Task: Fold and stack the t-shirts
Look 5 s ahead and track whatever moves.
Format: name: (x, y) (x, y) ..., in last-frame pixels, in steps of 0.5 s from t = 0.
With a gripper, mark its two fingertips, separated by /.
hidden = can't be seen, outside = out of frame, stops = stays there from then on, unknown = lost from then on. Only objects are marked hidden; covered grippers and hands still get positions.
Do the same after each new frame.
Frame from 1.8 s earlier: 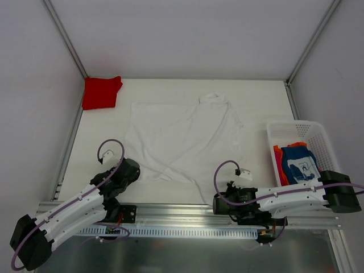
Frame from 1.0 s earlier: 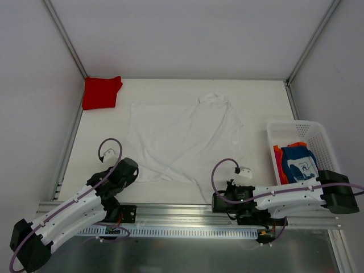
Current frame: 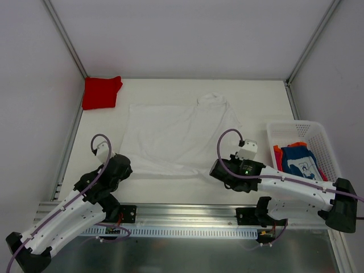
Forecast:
white t-shirt: (184, 139) (184, 138) (184, 136) (184, 134) (184, 134) (184, 132) (184, 131) stops
robot's left gripper: (127, 166)/(127, 166) (125, 164)/(125, 164) (127, 156)/(128, 156) (124, 152)/(125, 152) (125, 150)/(126, 150) (123, 147)/(123, 147) (127, 142)/(127, 141) (129, 137)/(129, 137) (122, 138)/(135, 132) (121, 139)/(138, 131) (121, 116)/(139, 109)
robot's right gripper: (236, 166)/(236, 166) (235, 157)/(235, 157) (225, 144)/(225, 144) (225, 139)/(225, 139) (223, 138)/(223, 138) (225, 128)/(225, 128) (226, 126)/(226, 126) (227, 126)/(227, 126) (228, 121)/(228, 121) (221, 120)/(238, 124) (225, 89)/(243, 95)

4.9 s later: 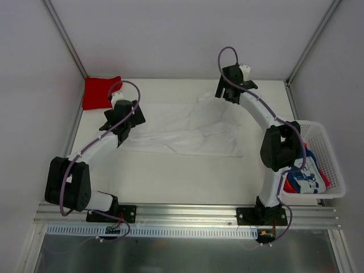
robot's left gripper: (121, 122)/(139, 116) (131, 107)/(146, 100) (135, 101)/(150, 95) (132, 105)/(147, 100) (131, 106)/(146, 101) (131, 108)/(146, 103) (132, 108)/(147, 103) (132, 108)/(147, 103) (133, 108)/(148, 102) (133, 108)/(148, 103) (124, 109)/(140, 103)
robot's right gripper: (223, 96)/(241, 101) (228, 85)/(243, 92) (223, 89)/(235, 98) (217, 87)/(226, 98) (205, 90)/(213, 98) (209, 90)/(219, 99) (227, 97)/(240, 105) (218, 94)/(230, 102) (215, 94)/(224, 100) (218, 100)/(220, 101) (219, 101)/(219, 101)

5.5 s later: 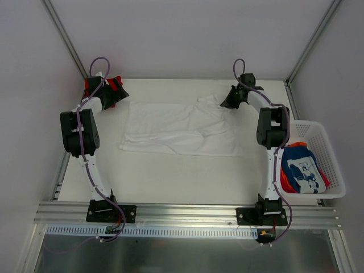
white t-shirt: (184, 128) (184, 129) (184, 129) (184, 129) (184, 129) (184, 130) (184, 130) (184, 130) (184, 131) (183, 135) (183, 139)
robot's left gripper: (115, 103)/(129, 94) (125, 104)/(135, 94) (129, 106)/(137, 96) (130, 109)/(139, 100) (134, 108)/(142, 100) (137, 109)/(139, 107) (138, 109)/(138, 109) (136, 108)/(137, 108) (136, 107)/(137, 107) (133, 114)/(133, 114) (131, 125)/(131, 124)
robot's right gripper: (221, 106)/(222, 106) (223, 109)/(223, 109) (224, 108)/(224, 108) (224, 109)/(224, 109) (224, 108)/(224, 108) (224, 108)/(224, 108) (224, 108)/(225, 108) (226, 104)/(227, 104) (228, 109)/(228, 109) (229, 115)/(229, 115) (228, 128)/(228, 128)

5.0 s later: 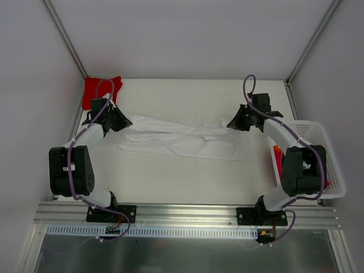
white t-shirt: (183, 139) (183, 144) (183, 148) (182, 150) (179, 154) (177, 159) (179, 162) (182, 164) stops
robot's left gripper: (131, 123)/(131, 123) (128, 132)/(130, 131) (120, 141)/(131, 132) (116, 135)/(129, 128) (121, 134)/(134, 128) (123, 133)/(135, 127) (123, 133)/(135, 128) (127, 133)/(140, 128) (128, 133)/(141, 129) (136, 133)/(138, 133) (135, 132)/(136, 132)
robot's right gripper: (228, 126)/(228, 126) (229, 140)/(229, 140) (230, 152)/(231, 152) (225, 158)/(225, 158) (218, 162)/(218, 162) (204, 195)/(216, 187) (198, 208)/(212, 194) (172, 201)/(185, 181) (180, 190)/(194, 174) (190, 177)/(206, 164) (204, 173)/(222, 162)

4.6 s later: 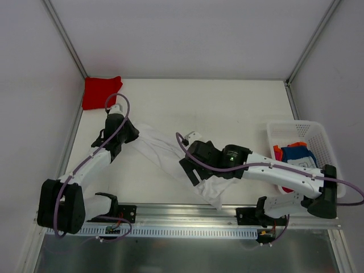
robot's left gripper: (136, 132)/(138, 131) (135, 132)/(135, 132) (137, 132)/(138, 132) (145, 123)/(146, 123) (152, 115)/(152, 115) (151, 110)/(151, 110) (151, 102)/(166, 98) (156, 106)/(170, 102) (148, 106)/(162, 102) (155, 112)/(170, 109) (154, 116)/(166, 113)
robot's right gripper: (192, 176)/(209, 164) (206, 172)/(225, 161) (220, 162)/(241, 154) (232, 161)/(253, 153) (237, 159)/(260, 152) (224, 162)/(247, 154) (224, 165)/(246, 157) (223, 165)/(245, 157) (221, 165)/(243, 157) (222, 166)/(244, 158) (226, 167)/(248, 160)

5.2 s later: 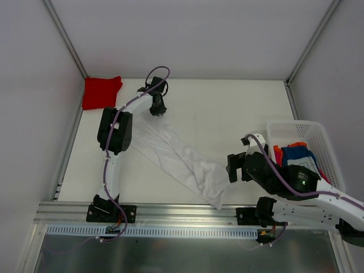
robot's left gripper: (159, 115)/(162, 114) (160, 115)/(160, 115) (152, 99)/(153, 99) (140, 125)/(140, 125) (131, 136)/(143, 134) (126, 130)/(145, 128) (129, 134)/(148, 131) (131, 135)/(149, 132) (131, 148)/(145, 142) (133, 151)/(142, 145) (139, 142)/(140, 141)
robot's right gripper: (227, 167)/(249, 160) (227, 168)/(249, 161) (223, 171)/(244, 163) (217, 174)/(238, 166) (215, 179)/(235, 172) (193, 187)/(212, 179) (189, 191)/(208, 185) (190, 190)/(205, 185) (195, 189)/(203, 187) stops

